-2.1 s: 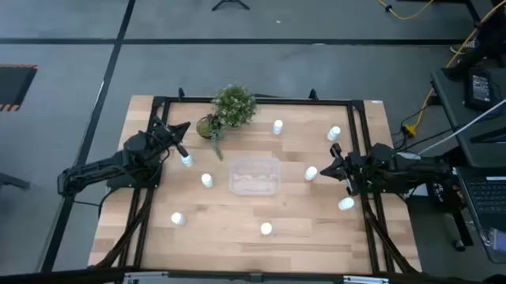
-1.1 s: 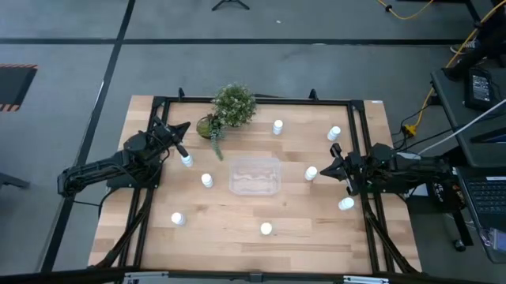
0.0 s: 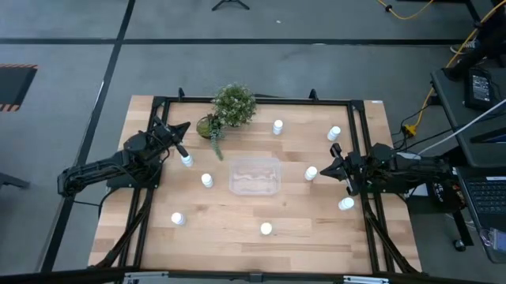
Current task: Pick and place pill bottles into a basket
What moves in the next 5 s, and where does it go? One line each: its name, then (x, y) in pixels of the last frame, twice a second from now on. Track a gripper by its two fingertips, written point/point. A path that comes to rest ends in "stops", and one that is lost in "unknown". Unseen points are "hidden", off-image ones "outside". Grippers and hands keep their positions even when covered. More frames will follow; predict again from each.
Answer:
robot's left gripper: (190, 123)/(191, 123) (191, 123)/(191, 123) (191, 123)/(191, 123) (191, 123)/(191, 123) (191, 123)/(191, 123) (191, 123)/(191, 123) (190, 123)/(190, 123) (192, 125)/(192, 125) (198, 141)/(198, 141) (202, 141)/(202, 141) (211, 135)/(211, 135)
robot's right gripper: (321, 174)/(321, 173) (321, 174)/(321, 173) (321, 174)/(321, 173) (321, 174)/(321, 173) (321, 174)/(321, 173) (321, 174)/(321, 173) (321, 174)/(321, 173) (321, 174)/(321, 173) (318, 159)/(318, 159) (318, 155)/(318, 155) (318, 149)/(318, 148)

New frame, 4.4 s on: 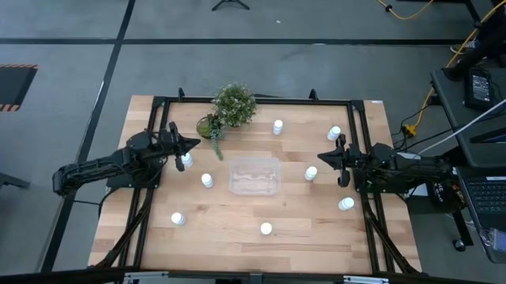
robot's left gripper: (201, 141)/(201, 141) (209, 135)/(209, 135) (213, 134)/(213, 134) (213, 134)/(215, 143) (208, 141)/(209, 151) (207, 146)/(207, 159) (208, 156)/(208, 168) (208, 166)/(208, 178) (204, 170)/(206, 181) stops
robot's right gripper: (318, 156)/(318, 156) (318, 150)/(319, 149) (317, 146)/(317, 146) (317, 146)/(317, 145) (317, 146)/(317, 145) (317, 146)/(317, 145) stops

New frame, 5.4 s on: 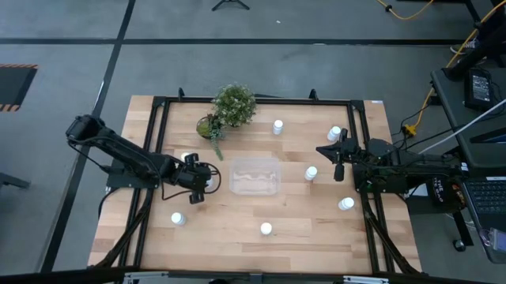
white pill bottle: (207, 181) (207, 181) (207, 182) (206, 177) (206, 168) (218, 164) (233, 161) (239, 163) (240, 168) stops
robot's left gripper: (207, 175)/(209, 185) (209, 175)/(210, 185) (209, 178)/(210, 186) (210, 171)/(210, 179) (208, 160)/(208, 169) (224, 164)/(222, 173) (237, 156)/(236, 164) (240, 158)/(240, 166) (242, 161)/(241, 169) stops

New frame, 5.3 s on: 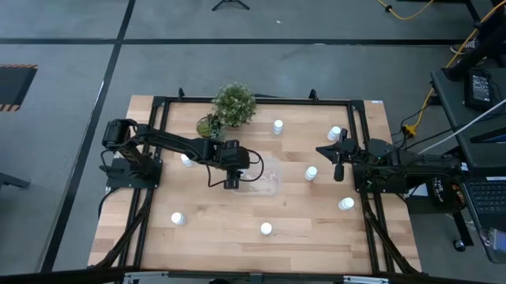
robot's left gripper: (243, 164)/(243, 172) (243, 164)/(243, 173) (243, 164)/(243, 174) (240, 160)/(239, 170) (225, 146)/(225, 156) (213, 145)/(214, 154) (203, 145)/(206, 152) (192, 145)/(194, 148) (179, 146)/(181, 148) (179, 147)/(184, 151) (179, 149)/(188, 156)

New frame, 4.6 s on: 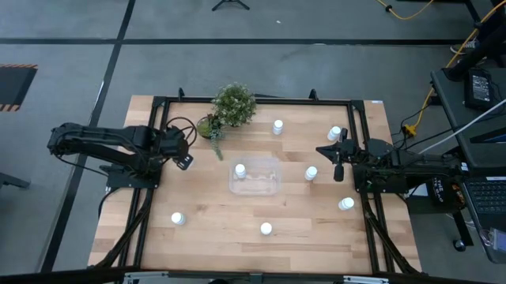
white pill bottle: (187, 160) hidden hidden hidden hidden hidden hidden hidden hidden hidden (210, 155)
robot's left gripper: (178, 147)/(184, 153) (179, 149)/(188, 156) (180, 149)/(188, 157) (181, 150)/(190, 159) (183, 151)/(191, 160) (180, 157)/(188, 165) (183, 158)/(190, 166) (189, 158)/(195, 167) (191, 157)/(196, 164) (198, 158)/(201, 166) (203, 152)/(206, 160)

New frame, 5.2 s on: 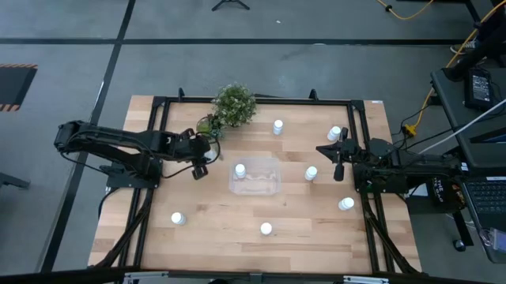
white pill bottle: (210, 155) (224, 163) (238, 166) (251, 169) (256, 169) stops
robot's left gripper: (208, 151)/(211, 159) (222, 157)/(223, 166) (238, 161)/(237, 170) (252, 166)/(250, 175) (255, 162)/(253, 171) (254, 165)/(252, 173) stops

